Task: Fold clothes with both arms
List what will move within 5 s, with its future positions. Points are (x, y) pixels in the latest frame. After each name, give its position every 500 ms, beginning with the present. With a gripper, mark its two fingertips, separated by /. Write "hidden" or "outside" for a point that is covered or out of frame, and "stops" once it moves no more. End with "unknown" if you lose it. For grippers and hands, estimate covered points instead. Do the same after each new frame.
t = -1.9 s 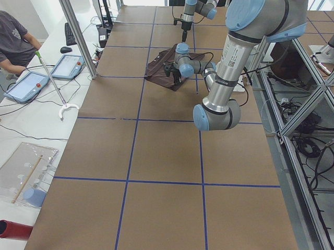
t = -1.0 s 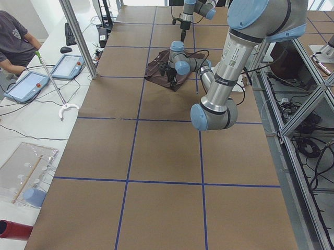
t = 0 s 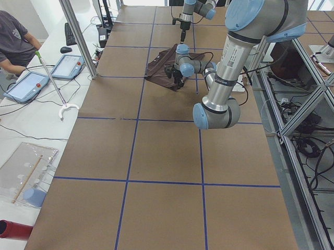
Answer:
dark brown shirt: (171, 68) (168, 69) (165, 71) (158, 77) (151, 80) (148, 81) stops
robot's left gripper: (179, 90)/(175, 82) (177, 87)/(176, 86) (166, 87)/(166, 87) (141, 90)/(141, 90) (120, 85)/(120, 84) (116, 86)/(116, 81) (119, 85)/(119, 75) (129, 83)/(130, 72) (133, 83)/(134, 72) stops
robot's right gripper: (181, 47)/(182, 44) (181, 47)/(181, 44) (181, 47)/(181, 44) (180, 47)/(181, 43) (180, 46)/(180, 43) (179, 47)/(180, 43) (178, 51)/(179, 47) (176, 61)/(177, 55) (175, 70)/(176, 63) (176, 73)/(176, 66) (177, 73)/(177, 65)

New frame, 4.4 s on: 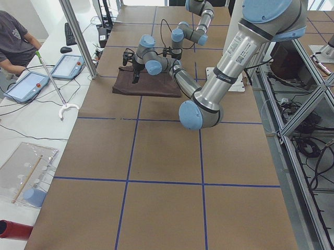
robot's right gripper: (175, 73)/(176, 66) (177, 73)/(177, 65) (177, 72)/(177, 64) (175, 69)/(175, 61) (175, 68)/(175, 59) (175, 64)/(175, 56) (171, 63)/(170, 56) (164, 68)/(164, 61) (165, 70)/(165, 62) (165, 69)/(165, 61) (164, 65)/(164, 58)

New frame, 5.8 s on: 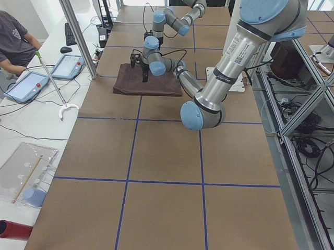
robot's left gripper: (143, 82)/(144, 71) (170, 85)/(166, 74) (181, 92)/(176, 83) (180, 96)/(175, 88) (179, 96)/(174, 89) (177, 94)/(176, 92) (178, 95)/(176, 92) (180, 98)/(175, 90) (180, 98)/(175, 91) (178, 96)/(176, 93) (178, 93)/(178, 93)
robot's right gripper: (158, 60)/(158, 54) (160, 55)/(161, 50) stops

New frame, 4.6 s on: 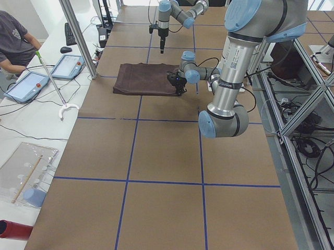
robot's left gripper: (178, 96)/(177, 94) (178, 93)/(178, 93) (179, 91)/(179, 91) (179, 91)/(179, 91) (179, 91)/(179, 91) (179, 91)/(179, 91) (179, 91)/(179, 91) (179, 90)/(179, 90) (179, 90)/(179, 90) (179, 90)/(179, 90) (181, 86)/(181, 86)
robot's right gripper: (162, 54)/(163, 49) (162, 54)/(163, 49) (166, 57)/(168, 52) (172, 65)/(176, 59) (172, 71)/(178, 65) (173, 72)/(179, 67) (174, 72)/(180, 67) (175, 72)/(180, 67) (176, 72)/(179, 69) (177, 71)/(177, 71) (178, 68)/(179, 68)

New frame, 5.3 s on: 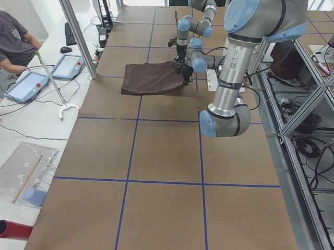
robot's left gripper: (188, 83)/(188, 83) (196, 78)/(196, 78) (182, 75)/(182, 74) (158, 76)/(158, 76) (135, 81)/(135, 81) (123, 88)/(122, 80) (125, 91)/(126, 81) (128, 111)/(134, 100) (128, 142)/(139, 131) (131, 163)/(140, 149) (139, 176)/(146, 160)
robot's right gripper: (183, 65)/(183, 64) (190, 62)/(190, 61) (174, 58)/(175, 57) (157, 60)/(158, 59) (140, 63)/(141, 62) (130, 58)/(136, 54) (129, 46)/(135, 42) (141, 26)/(143, 21) (156, 12)/(156, 8) (160, 4)/(161, 1) (162, 2)/outside

